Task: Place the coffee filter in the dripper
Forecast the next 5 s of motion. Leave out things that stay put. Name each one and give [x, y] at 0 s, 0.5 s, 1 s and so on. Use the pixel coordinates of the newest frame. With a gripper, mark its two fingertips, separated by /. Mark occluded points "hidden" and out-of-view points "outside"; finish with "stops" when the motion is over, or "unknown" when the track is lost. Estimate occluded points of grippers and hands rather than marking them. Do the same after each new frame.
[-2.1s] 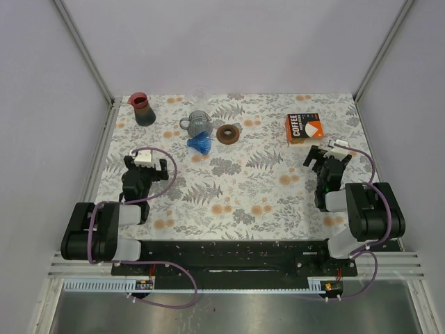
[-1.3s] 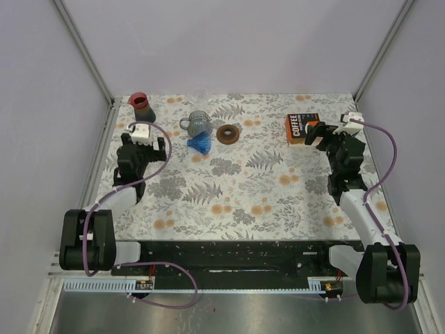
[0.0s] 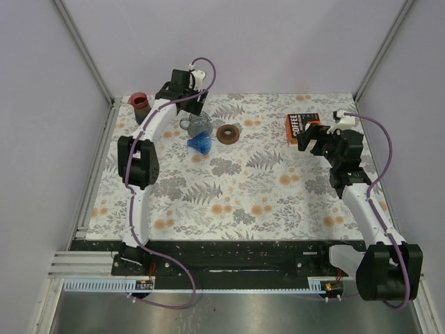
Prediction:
glass carafe: [197, 124] [197, 124] [197, 123] [189, 117] [195, 123] [227, 170] [231, 174] stops
blue cone dripper: [200, 143] [200, 143] [200, 141] [200, 143] [200, 141] hidden [196, 128] [196, 129] [198, 134] [199, 138] [201, 140]
robot's left gripper: [184, 104]/[198, 110] [186, 113]/[192, 116] [190, 115]/[190, 115] [182, 109]/[182, 109] [188, 114]/[188, 114] [218, 163]/[219, 163] [223, 167]/[224, 167] [227, 165]/[228, 166] [217, 162]/[232, 170] [169, 124]/[188, 127] [148, 136]/[166, 135]
robot's right gripper: [298, 135]/[319, 136] [297, 135]/[318, 137] [297, 135]/[318, 137] [296, 136]/[317, 137] [296, 136]/[317, 137] [297, 135]/[317, 136] [297, 135]/[317, 136] [295, 135]/[316, 137] [294, 136]/[314, 137] [250, 107]/[268, 103] [229, 128]/[240, 124]

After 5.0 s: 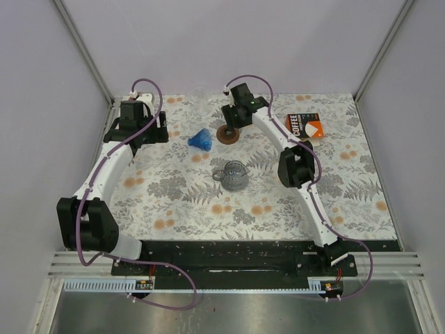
wooden ring holder: [228, 134] [228, 134] [228, 134] [228, 114] [213, 123] [192, 150] [175, 159] [173, 155] [183, 152] [203, 149] [224, 153]
blue cone dripper: [201, 140] [200, 135] [198, 130] [198, 129] [198, 129] hidden [201, 140] [201, 137] [200, 132] stops
robot's left gripper: [148, 136]/[167, 135] [152, 139]/[170, 138] [153, 139]/[171, 138] [157, 129]/[174, 135] [153, 107]/[163, 137] [161, 143]/[155, 167] [164, 151]/[161, 162] [163, 160]/[163, 162] [171, 155]/[173, 157] [197, 146]/[198, 147] [213, 148]/[214, 148]
robot's right gripper: [229, 130]/[240, 126] [229, 133]/[237, 130] [232, 131]/[232, 131] [233, 111]/[233, 111] [221, 116]/[221, 116] [194, 144]/[194, 144] [176, 150]/[176, 150] [171, 151]/[171, 151] [197, 138]/[212, 122] [224, 157]/[238, 141] [241, 138]/[253, 133]

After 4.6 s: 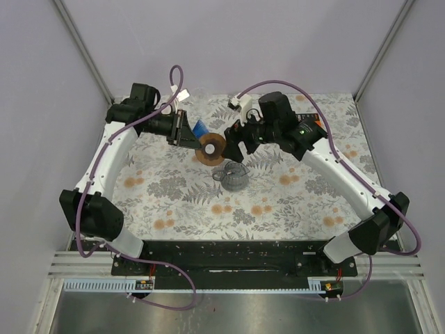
glass carafe: [233, 175] [233, 175] [233, 175] [230, 175] [228, 175] [223, 174] stops
wooden ring holder: [211, 149] [229, 154] [236, 165] [234, 165] [233, 164] [229, 164] [225, 164] stops
robot's left gripper: [202, 146]/[203, 146] [220, 153]/[221, 153] [228, 163]/[229, 163] [229, 165]/[229, 164] [225, 163]/[226, 162] [218, 162]/[225, 160] [211, 156]/[222, 155] [205, 145]/[217, 145] [196, 139]/[208, 138] [193, 140]/[206, 139] [192, 122]/[209, 123]
robot's right gripper: [223, 154]/[236, 139] [241, 142]/[254, 138] [244, 154]/[258, 151] [242, 160]/[255, 159] [237, 162]/[247, 161] [230, 162]/[236, 161] [229, 161]/[235, 159] [231, 161]/[237, 160] [226, 161]/[233, 159] [223, 163]/[237, 158] [234, 149]/[254, 141]

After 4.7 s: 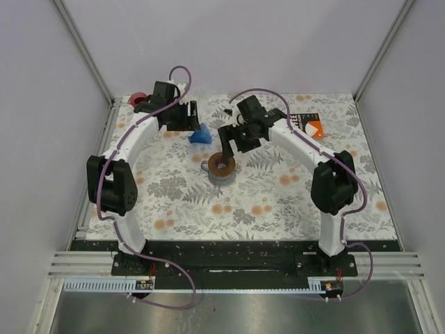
blue cone dripper: [201, 135] [202, 134] [203, 134] [203, 133] [211, 143] [216, 149] [220, 153] [221, 155] stops
robot's left gripper: [185, 129]/[200, 129] [190, 129]/[205, 130] [193, 134]/[194, 134] [190, 120]/[191, 120] [207, 146]/[208, 146] [212, 152]/[213, 152] [216, 156]/[217, 156] [213, 156]/[222, 157] [213, 153]/[215, 153] stops
robot's right gripper: [224, 158]/[242, 152] [243, 152]/[263, 145] [245, 154]/[265, 147] [237, 145]/[256, 140] [220, 135]/[234, 132] [225, 145]/[226, 145] [230, 148]/[230, 148] stops

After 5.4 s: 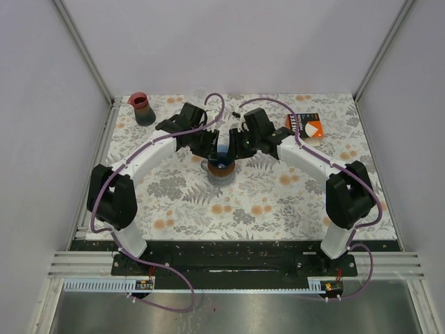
robot's left gripper: [211, 156]/[217, 158] [203, 141]/[221, 147] [159, 126]/[181, 128] [150, 137]/[172, 139] [147, 137]/[169, 137] [144, 137]/[165, 136] [143, 137]/[164, 135] [143, 137]/[164, 135] [144, 136]/[164, 134] [142, 137]/[162, 134] [150, 134]/[167, 134]
robot's right gripper: [227, 158]/[233, 156] [220, 148]/[238, 143] [290, 121]/[297, 128] [307, 137]/[308, 140] [305, 144]/[306, 148] [301, 139]/[301, 143] [301, 135]/[301, 139] [304, 132]/[304, 141] [305, 131]/[305, 135] [308, 132]/[308, 132] [307, 129]/[307, 129]

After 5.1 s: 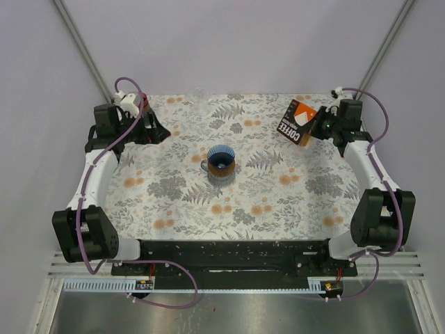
orange coffee filter box: [298, 122] [254, 128] [222, 157] [211, 189] [204, 216] [210, 219] stops
robot's left gripper: [153, 132]/[170, 133] [185, 130]/[197, 147] [194, 135]/[199, 162] [173, 142]/[182, 170] [167, 155]/[180, 172] [170, 166]/[182, 181] stops
robot's right gripper: [302, 128]/[302, 128] [264, 135]/[264, 135] [234, 160]/[234, 160] [215, 190]/[215, 190] [213, 215]/[213, 215] [210, 222]/[207, 214] [208, 212]/[206, 204] [211, 208]/[210, 203] [216, 210]/[215, 205] [219, 211]/[217, 204] [219, 209]/[219, 209]

